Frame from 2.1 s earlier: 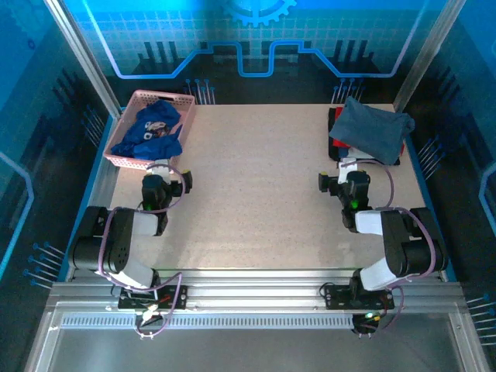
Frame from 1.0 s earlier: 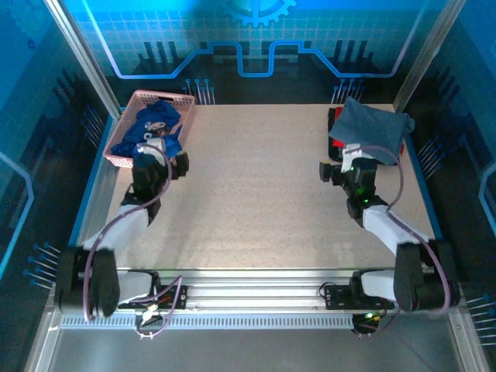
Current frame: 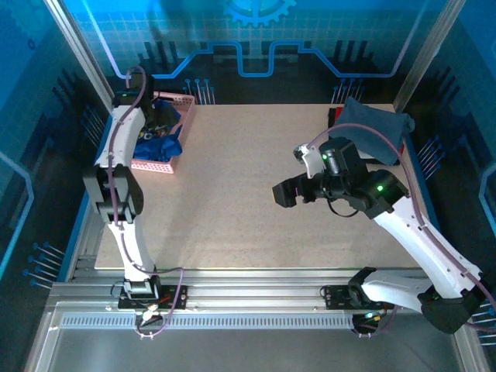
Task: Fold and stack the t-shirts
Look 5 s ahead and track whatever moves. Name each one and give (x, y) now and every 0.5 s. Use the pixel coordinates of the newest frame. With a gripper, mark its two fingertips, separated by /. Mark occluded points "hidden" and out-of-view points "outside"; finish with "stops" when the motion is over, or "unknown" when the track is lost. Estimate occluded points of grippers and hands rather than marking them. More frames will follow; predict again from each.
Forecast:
blue printed t-shirt: (151, 133) (151, 132) (151, 131) (169, 128) (217, 121) (256, 122) (263, 150) (270, 178) (269, 179) stops
robot's left gripper: (143, 132)/(169, 123) (143, 146)/(166, 136) (155, 155)/(159, 152) (149, 105)/(149, 105) (182, 33)/(183, 33) (250, 114)/(255, 110) (191, 175)/(202, 156) (230, 190)/(254, 185) (267, 182)/(289, 185) (265, 188)/(280, 189) (264, 185)/(265, 185)
robot's right gripper: (275, 191)/(299, 181) (292, 201)/(317, 192) (295, 201)/(321, 193) (291, 193)/(317, 186) (301, 172)/(327, 172) (316, 173)/(342, 177) (311, 196)/(336, 200) (313, 191)/(335, 202) (310, 173)/(325, 183) (312, 177)/(324, 184) (307, 169)/(309, 170)

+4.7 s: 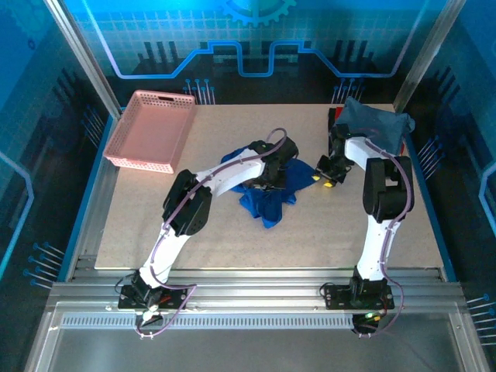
blue printed t-shirt: (268, 179) (265, 177) (260, 164) (261, 173) (263, 181) (264, 190) (264, 199) (264, 199) (265, 199) (266, 197) (267, 195)
robot's left gripper: (269, 188)/(271, 188) (259, 175)/(259, 175) (197, 131)/(197, 131) (146, 80)/(146, 80) (167, 116)/(167, 116) (184, 181)/(184, 181) (181, 187)/(199, 173) (179, 235)/(191, 225) (191, 234)/(200, 227) (196, 225)/(197, 224) (196, 187)/(196, 187)
robot's right gripper: (316, 179)/(323, 183) (306, 164)/(306, 165) (335, 116)/(335, 116) (391, 44)/(391, 44) (379, 77)/(379, 77) (353, 146)/(353, 147) (343, 173)/(344, 173) (343, 174)/(343, 174) (343, 175)/(343, 176) (342, 180)/(342, 180) (343, 171)/(343, 172)

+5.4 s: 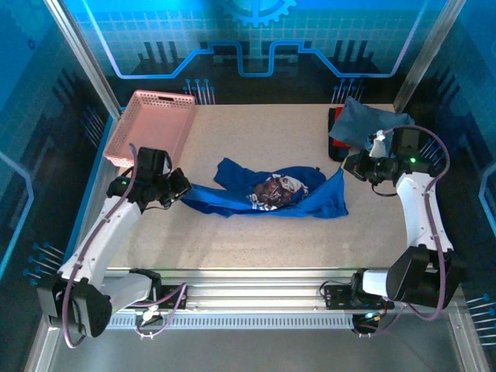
blue printed t-shirt: (268, 194) (263, 189) (257, 185) (258, 200) (260, 196) (260, 196) (260, 196) (262, 194) (250, 174) (252, 156) (262, 160)
robot's left gripper: (188, 187)/(189, 187) (176, 136)/(176, 136) (177, 168)/(177, 168) (194, 177)/(194, 177) (187, 174)/(204, 162) (190, 239)/(203, 227) (193, 240)/(203, 231) (197, 227)/(197, 226) (182, 163)/(182, 163) (136, 93)/(136, 93) (76, 100)/(77, 100)
robot's right gripper: (343, 166)/(343, 166) (359, 124)/(359, 125) (358, 146)/(358, 146) (357, 158)/(358, 159) (364, 156)/(364, 157) (359, 163)/(360, 163) (356, 165)/(357, 165) (356, 169)/(356, 169) (364, 131)/(365, 131) (400, 85)/(401, 86) (426, 102)/(427, 102)

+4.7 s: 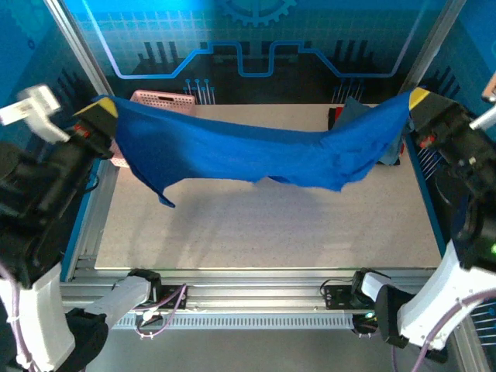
blue printed t-shirt: (259, 153) (264, 166) (268, 177) (264, 182) (262, 186) (262, 186) (262, 182) (264, 177) stops
robot's left gripper: (109, 99)/(109, 99) (86, 77)/(86, 76) (174, 60)/(174, 60) (162, 74)/(185, 63) (165, 152)/(188, 140) (194, 195)/(206, 187) (193, 195)/(203, 188) (186, 194)/(202, 180) (162, 187)/(182, 168) (163, 228)/(179, 213) (167, 227)/(171, 222)
robot's right gripper: (417, 91)/(417, 91) (431, 77)/(432, 77) (363, 39)/(363, 40) (315, 72)/(329, 87) (325, 188)/(348, 197) (329, 216)/(337, 221) (333, 194)/(340, 198) (329, 163)/(337, 167) (315, 160)/(335, 169) (315, 235)/(334, 247) (312, 238)/(329, 250)

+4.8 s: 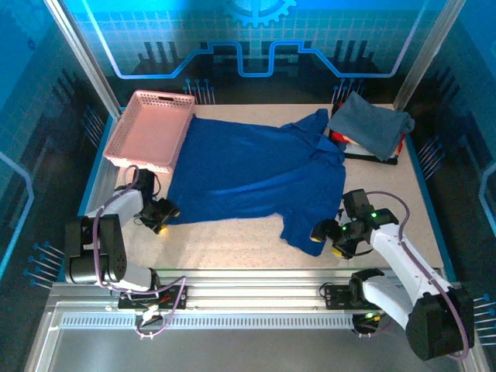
blue printed t-shirt: (265, 175) (264, 177) (263, 177) (264, 179) (268, 186) (269, 177) (269, 171) (269, 170) (268, 172) (265, 177) (261, 182)
robot's left gripper: (165, 226)/(176, 215) (168, 225)/(168, 224) (168, 225)/(168, 224) (171, 210)/(171, 210) (169, 217)/(169, 217) (176, 183)/(176, 183) (179, 180)/(180, 180) (167, 183)/(186, 165) (182, 206)/(191, 197) (178, 230)/(181, 226) (175, 195)/(196, 179)
robot's right gripper: (314, 238)/(331, 250) (309, 246)/(324, 256) (308, 253)/(312, 256) (330, 242)/(330, 243) (348, 246)/(349, 246) (340, 180)/(340, 180) (332, 156)/(333, 156) (326, 164)/(348, 174) (325, 201)/(336, 208) (343, 226)/(345, 227) (303, 186)/(315, 191)

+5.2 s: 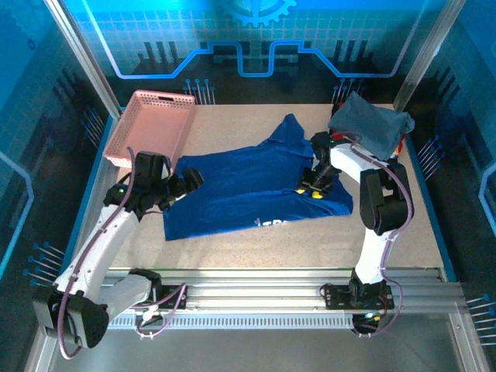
blue printed t-shirt: (260, 184) (260, 184) (260, 184) (260, 184) (260, 184) (258, 182) (256, 181) (263, 187) (271, 194) (271, 196) (271, 200)
robot's left gripper: (177, 195)/(199, 181) (173, 207)/(196, 193) (185, 219)/(209, 209) (191, 217)/(215, 209) (187, 219)/(212, 211) (187, 228)/(212, 220) (180, 231)/(204, 219) (166, 246)/(190, 233) (166, 259)/(189, 246) (200, 213)/(208, 208) (188, 241)/(195, 235)
robot's right gripper: (300, 192)/(312, 196) (296, 172)/(297, 172) (299, 191)/(312, 190) (299, 189)/(309, 187) (297, 175)/(297, 175) (267, 166)/(279, 162) (316, 187)/(329, 190) (340, 221)/(350, 222) (344, 231)/(359, 232) (313, 188)/(322, 192) (321, 213)/(330, 217)

